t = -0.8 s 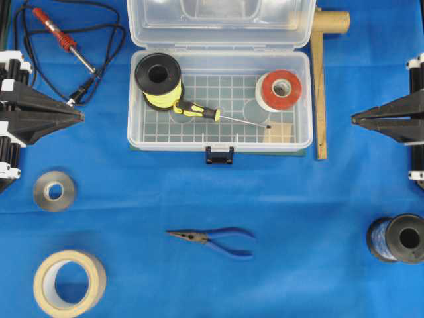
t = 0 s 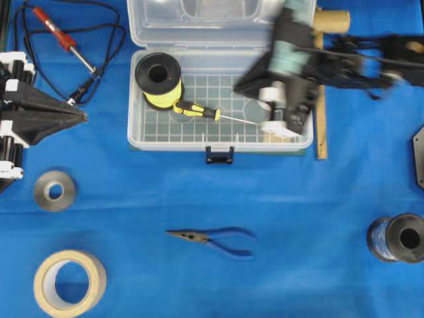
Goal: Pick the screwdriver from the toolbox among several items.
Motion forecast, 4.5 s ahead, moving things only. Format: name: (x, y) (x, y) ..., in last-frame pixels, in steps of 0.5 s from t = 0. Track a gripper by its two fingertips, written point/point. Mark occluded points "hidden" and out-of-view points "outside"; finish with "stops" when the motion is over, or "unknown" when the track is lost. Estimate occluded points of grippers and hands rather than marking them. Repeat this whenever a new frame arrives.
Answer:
yellow and black screwdriver: (221, 115) (221, 113) (221, 111) (224, 109) (232, 131) (223, 221) stops
robot's right gripper: (238, 97)/(241, 83) (199, 111)/(208, 82) (199, 123)/(207, 97) (202, 113)/(207, 97) (214, 140)/(219, 120) (197, 227)/(201, 208) (198, 225)/(203, 208) (209, 219)/(218, 180) (288, 199)/(290, 155) unknown

